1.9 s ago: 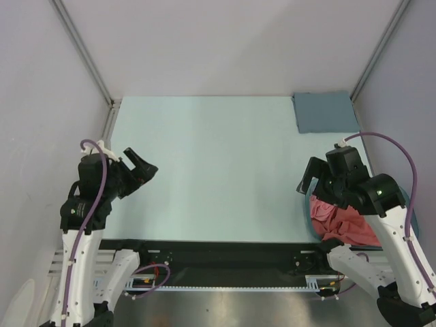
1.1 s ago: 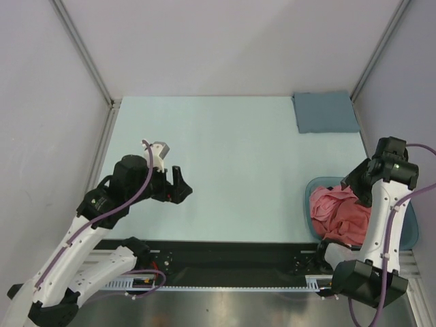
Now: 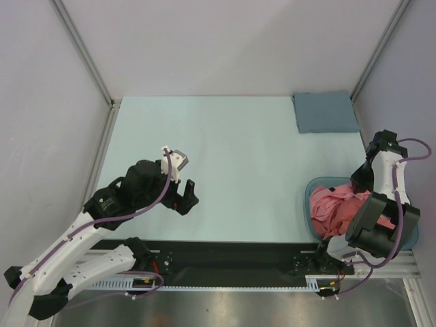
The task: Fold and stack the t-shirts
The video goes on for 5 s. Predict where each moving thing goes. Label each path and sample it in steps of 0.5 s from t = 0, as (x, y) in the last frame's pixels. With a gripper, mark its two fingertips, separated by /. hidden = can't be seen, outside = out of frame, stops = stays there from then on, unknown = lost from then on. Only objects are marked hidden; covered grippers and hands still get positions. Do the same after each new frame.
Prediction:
pink t-shirt: (336, 200) (343, 186) (368, 146) (334, 117) (292, 150) (248, 187) (225, 201) (225, 201) (225, 201) (224, 201) (219, 200)
robot's left gripper: (178, 186)/(198, 199) (177, 184)/(197, 197) (169, 175)/(190, 185) (151, 176)/(169, 182) (138, 167)/(158, 172) (119, 162)/(140, 163) (119, 177)/(140, 174) (181, 199)/(200, 199) (195, 214)/(212, 211) (204, 207)/(205, 207) (181, 178)/(181, 178)
robot's right gripper: (357, 192)/(357, 192) (374, 152)/(374, 152) (398, 76)/(398, 76) outside outside (189, 131)/(189, 131) (184, 168)/(196, 168) (258, 203)/(266, 204) (270, 214)/(280, 216) (275, 219)/(285, 220) (273, 219)/(284, 220)

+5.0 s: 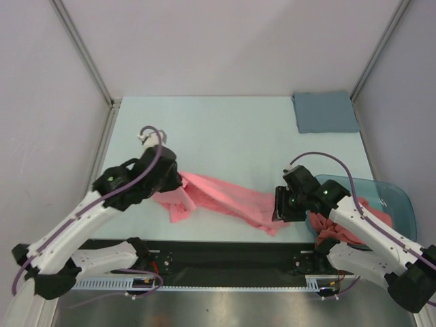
pink t-shirt: (219, 200) (219, 200) (219, 200) (219, 200) (219, 200) (219, 200) (217, 199) (213, 199) (213, 190) (205, 187) (213, 208)
robot's left gripper: (181, 178)/(181, 178) (206, 168)/(206, 168) (186, 207)/(203, 206) (183, 231)/(198, 225) (191, 227)/(205, 221) (198, 226)/(198, 226) (185, 203)/(185, 203) (159, 182)/(159, 182) (149, 138)/(149, 138) (124, 147)/(124, 147) (145, 186)/(145, 186)
robot's right gripper: (273, 219)/(284, 220) (271, 212)/(282, 213) (269, 222)/(285, 223) (270, 224)/(283, 226) (270, 223)/(282, 225) (269, 224)/(279, 226) (269, 226)/(269, 226) (276, 201)/(276, 201) (287, 169)/(287, 169) (295, 187)/(295, 187) (285, 226)/(285, 226)

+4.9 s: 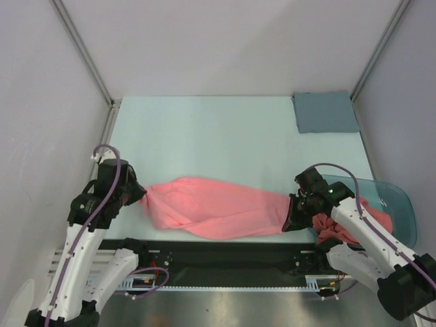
robot's left gripper: (142, 188)/(142, 188) (168, 179)/(168, 179) (160, 172)/(174, 167) (157, 198)/(164, 196) (155, 198)/(163, 196) (155, 200)/(165, 197) (156, 200)/(163, 197) (157, 202)/(163, 201) (158, 198)/(158, 198) (158, 186)/(158, 186) (158, 188)/(158, 188)
robot's right gripper: (284, 229)/(284, 229) (286, 225)/(286, 225) (284, 229)/(290, 230) (282, 219)/(290, 221) (283, 218)/(290, 219) (282, 218)/(290, 219) (280, 217)/(288, 219) (280, 217)/(288, 219) (280, 218)/(287, 220) (276, 218)/(282, 220) (267, 203)/(275, 206)

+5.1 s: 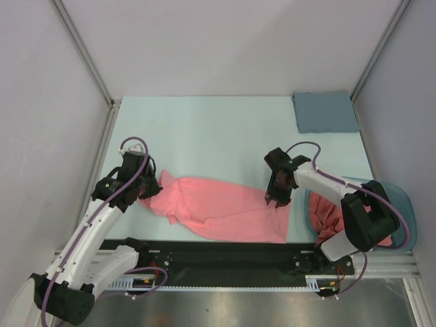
pink t-shirt: (215, 209) (215, 209) (215, 209) (212, 199) (176, 187) (150, 183) (185, 188) (209, 176) (208, 156) stops
robot's left gripper: (158, 188)/(158, 188) (158, 185)/(158, 185) (155, 186)/(155, 186) (141, 163)/(141, 163) (90, 124)/(90, 124) outside (137, 85)/(137, 85) (172, 100)/(172, 100) (164, 73)/(164, 73) (167, 82)/(167, 82) (149, 93)/(149, 93)
robot's right gripper: (268, 203)/(276, 206) (269, 205)/(275, 208) (272, 209)/(273, 209) (278, 184)/(278, 184) (294, 140)/(294, 140) (345, 124)/(345, 124) (283, 118)/(283, 118) (282, 129)/(282, 129) (277, 99)/(277, 99) (281, 106)/(281, 106) (282, 118)/(282, 118)

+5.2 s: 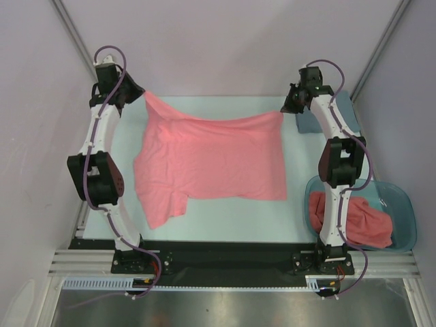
pink t-shirt: (206, 160) (206, 157) (200, 142) (183, 162) (181, 178) (204, 175) (206, 159) (206, 159) (204, 159) (202, 151) (187, 113)
robot's left gripper: (144, 90)/(144, 90) (146, 89)/(146, 89) (120, 64)/(120, 64) (39, 86)/(39, 86) (88, 42)/(88, 42) (159, 103)/(159, 103) (156, 84)/(156, 84) (156, 89)/(156, 89) (149, 87)/(149, 87) (131, 74)/(131, 74) (80, 28)/(80, 28)
robot's right gripper: (283, 111)/(283, 111) (286, 106)/(286, 106) (289, 93)/(289, 93) (333, 113)/(333, 113) (293, 102)/(293, 102) (272, 118)/(272, 118) (273, 104)/(273, 104) (274, 108)/(274, 108) (275, 113)/(275, 113) (282, 101)/(282, 101) (299, 40)/(299, 40)

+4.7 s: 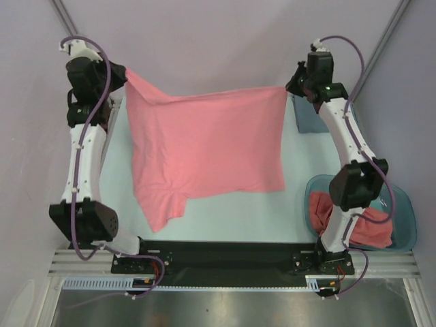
pink t-shirt: (201, 146) (180, 102) (161, 133) (203, 162) (210, 155) (210, 154) (209, 155) (209, 155) (209, 157) stops
robot's left gripper: (122, 67)/(122, 67) (44, 18)/(44, 18) outside (148, 86)/(148, 86) (156, 91)/(156, 91) (157, 88)/(157, 88) (158, 99)/(158, 99) (152, 104)/(152, 104) (148, 117)/(148, 117) (147, 125)/(147, 125) (147, 135)/(147, 135)
robot's right gripper: (288, 86)/(288, 86) (292, 35)/(292, 35) (309, 38)/(309, 38) (274, 96)/(274, 96) (274, 104)/(274, 104) (273, 98)/(273, 98) (275, 106)/(275, 106) (281, 112)/(281, 112) (280, 113)/(280, 113) (279, 119)/(279, 119) (279, 119)/(279, 119)

